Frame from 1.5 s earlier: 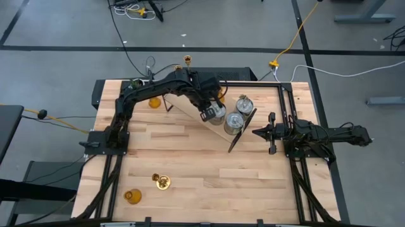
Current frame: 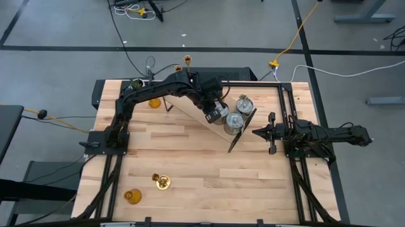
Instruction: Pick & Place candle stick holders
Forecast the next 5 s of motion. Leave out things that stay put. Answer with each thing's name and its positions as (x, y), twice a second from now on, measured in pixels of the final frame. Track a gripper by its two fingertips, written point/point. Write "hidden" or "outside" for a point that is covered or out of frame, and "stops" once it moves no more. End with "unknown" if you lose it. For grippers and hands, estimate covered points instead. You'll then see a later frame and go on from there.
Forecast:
silver lidded jar: (219, 113) (221, 112) (222, 111) (224, 110) (225, 109) stops
robot's left gripper: (214, 110)/(214, 110) (207, 111)/(207, 111) (213, 113)/(213, 113) (217, 111)/(217, 111) (217, 111)/(218, 112) (214, 107)/(214, 107) (216, 104)/(216, 104) (216, 105)/(216, 105) (211, 98)/(211, 98) (213, 90)/(214, 90) (226, 79)/(226, 79)

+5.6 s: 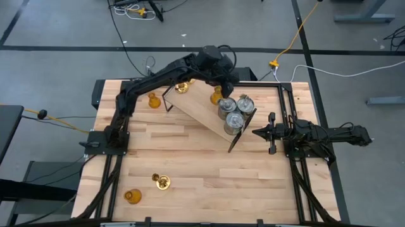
robot's left gripper: (238, 81)/(238, 81) (221, 86)/(221, 86) (213, 107)/(213, 107) (207, 113)/(207, 113) (202, 103)/(202, 103) (202, 99)/(202, 100) (204, 98)/(204, 99) (204, 99)/(204, 99) (204, 99)/(204, 99) (204, 97)/(204, 97) (211, 96)/(211, 96)
robot's right gripper: (252, 132)/(252, 132) (252, 132)/(252, 131) (252, 132)/(252, 131) (252, 130)/(252, 130) (254, 127)/(254, 127) (261, 111)/(261, 111) (254, 103)/(254, 103) (245, 107)/(245, 107) (243, 110)/(243, 109) (243, 104)/(243, 104) (248, 100)/(248, 100)

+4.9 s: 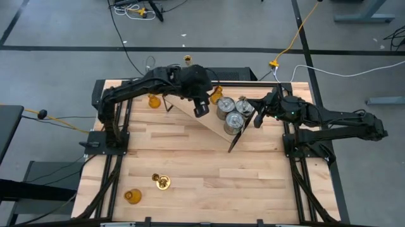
robot's left gripper: (208, 96)/(208, 96) (214, 99)/(214, 99) (219, 99)/(219, 99) (221, 100)/(221, 101) (215, 96)/(215, 96) (215, 99)/(215, 99) (218, 100)/(218, 100) (217, 98)/(217, 98) (216, 94)/(216, 94) stops
robot's right gripper: (247, 100)/(248, 100) (248, 100)/(248, 100) (248, 100)/(248, 100) (247, 101)/(247, 101) (247, 101)/(247, 101) (247, 101)/(247, 101) (247, 101)/(247, 101) (247, 101)/(247, 101) (250, 105)/(250, 105) (258, 116)/(258, 116) (257, 128)/(257, 128)

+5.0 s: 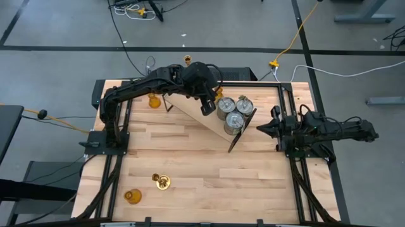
robot's left gripper: (216, 94)/(216, 94) (216, 95)/(216, 95) (216, 95)/(216, 95) (216, 95)/(216, 95) (214, 89)/(214, 89) (212, 86)/(211, 92) (214, 88)/(212, 96) (217, 91)/(214, 99) (219, 90)/(216, 97) (216, 87)/(213, 94) (214, 86)/(212, 93)
robot's right gripper: (257, 128)/(257, 128) (255, 136)/(255, 136) stops

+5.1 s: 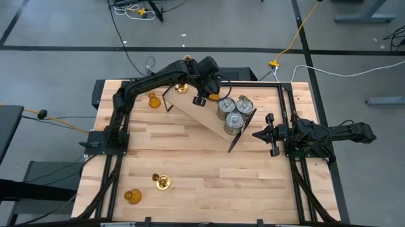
robot's left gripper: (214, 86)/(212, 93) (211, 81)/(209, 89) (200, 91)/(199, 99) (201, 104)/(199, 112) (188, 117)/(186, 125) (173, 125)/(172, 132) (168, 135)/(165, 143) (162, 114)/(163, 122) (151, 96)/(154, 102) (150, 92)/(153, 99) (151, 99)/(155, 108)

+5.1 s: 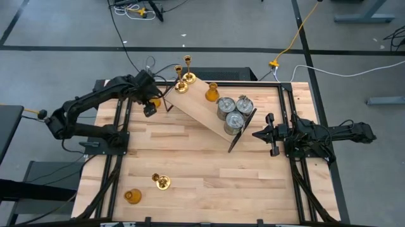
amber glass candle holder: (154, 101) (154, 101) (154, 101) (154, 101) (154, 101) (153, 102) (150, 104) (147, 108) (148, 112) (159, 114) (174, 114)
robot's left gripper: (151, 98)/(155, 107) (150, 92)/(154, 100) (150, 96)/(155, 104) (151, 98)/(155, 106) (152, 100)/(154, 104) (152, 101)/(153, 103) (150, 103)/(151, 104) (145, 106)/(146, 107) (146, 111)/(147, 112) (154, 109)/(155, 111) (168, 112)/(168, 113)

